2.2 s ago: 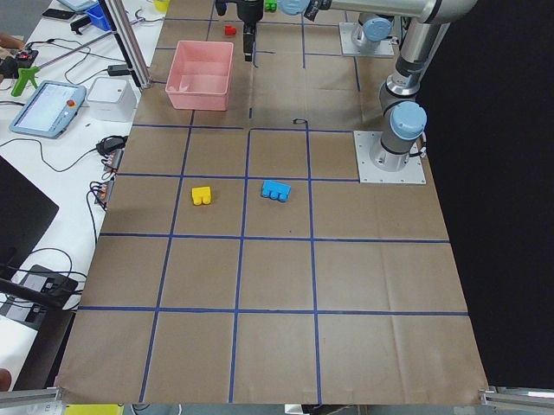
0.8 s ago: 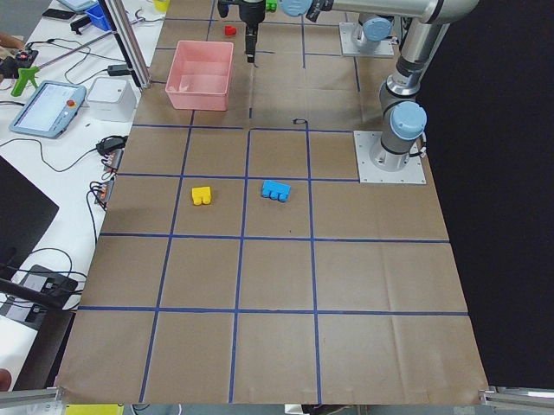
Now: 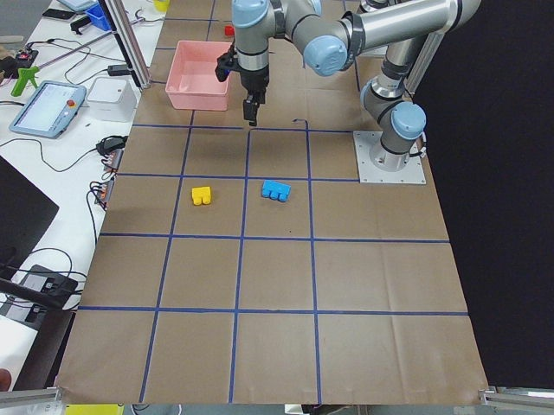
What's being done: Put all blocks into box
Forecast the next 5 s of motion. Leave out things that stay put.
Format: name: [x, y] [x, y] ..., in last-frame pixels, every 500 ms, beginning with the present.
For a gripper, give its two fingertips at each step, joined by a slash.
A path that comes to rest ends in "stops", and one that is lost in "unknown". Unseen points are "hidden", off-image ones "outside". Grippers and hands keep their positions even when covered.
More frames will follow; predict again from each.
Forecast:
blue block: [276, 190] [276, 190] [276, 190] [276, 190] [276, 190] [276, 190] [276, 190] [276, 190] [276, 190] [276, 190] [261, 163]
left gripper: [253, 125]/[248, 118] [257, 147]/[254, 141] [262, 169]/[259, 163] [260, 181]/[260, 175] [255, 188]/[258, 182] [256, 193]/[260, 185] [258, 196]/[262, 188] [262, 200]/[267, 190] [264, 199]/[267, 191] [265, 198]/[267, 191] [250, 172]/[249, 165]

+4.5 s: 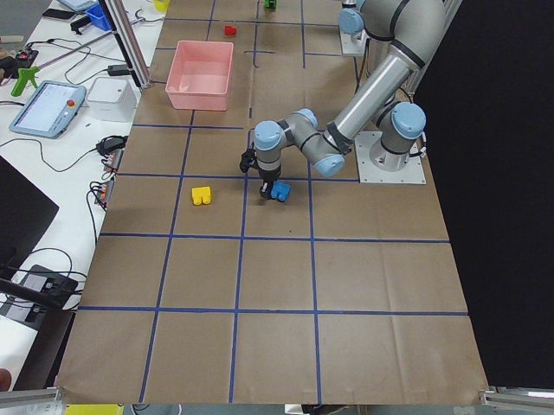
blue block: [276, 190] [261, 163] [246, 135] [227, 102] [208, 69] [204, 62] [207, 70] [209, 80] [210, 91] hidden hidden
green block: [270, 3] hidden hidden hidden [205, 33] [205, 56] [204, 79] [204, 79] [203, 78] hidden hidden
left gripper: [265, 198]/[267, 191] [250, 172]/[249, 165] [235, 145]/[231, 139] [217, 112]/[214, 106] [200, 79]/[197, 72] [197, 71]/[194, 65] [197, 76]/[194, 70] [188, 79]/[185, 73] [179, 81]/[176, 75] [173, 139]/[167, 132] [179, 168]/[175, 161]
right gripper: [268, 6]/[269, 3] outside outside outside [203, 35]/[204, 31] [203, 36]/[204, 31] [203, 36]/[204, 30] outside outside [226, 24]/[227, 19] [229, 31]/[230, 26]

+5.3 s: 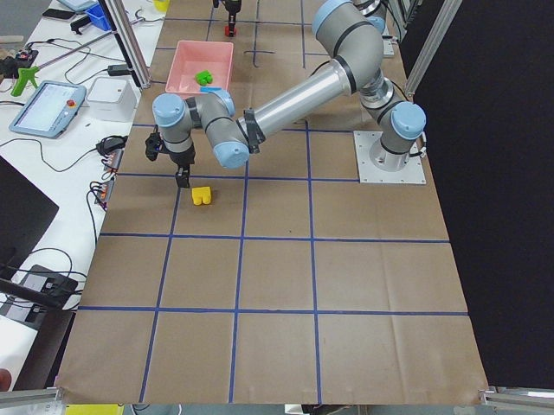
yellow block: [201, 195] [201, 195] [201, 195] [201, 195] [201, 195] [198, 189] [194, 179] [188, 137] [189, 108] [193, 84] [196, 71]
red block: [230, 30] [226, 27] [222, 23] [217, 29] [211, 52] [215, 63] [223, 68] hidden hidden hidden [223, 68]
left gripper: [183, 188]/[181, 181] [189, 195]/[187, 187] [194, 203]/[193, 193] [198, 208]/[197, 197] [198, 206]/[197, 198] [195, 199]/[194, 191] [190, 188]/[188, 182] [184, 147]/[179, 141] [184, 117]/[179, 111] [189, 92]/[185, 86] [194, 73]/[191, 67]
right gripper: [231, 36]/[232, 30] [227, 32]/[228, 26] [223, 27]/[224, 22] [218, 29]/[219, 24] [211, 43]/[212, 37] [209, 44]/[210, 38] [209, 38]/[210, 33] [228, 17]/[229, 13] outside outside outside

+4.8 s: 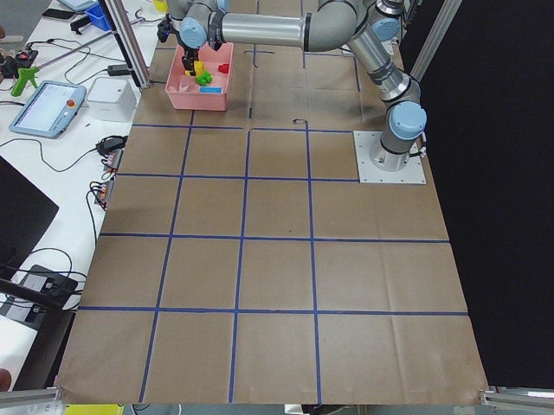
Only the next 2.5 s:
yellow block: [196, 68] [198, 75] [201, 83] [203, 87] stops
left gripper: [191, 75]/[189, 69] [200, 69]/[197, 62] [209, 63]/[205, 56] [219, 59]/[215, 51] [233, 60]/[230, 52] [247, 60]/[244, 53]

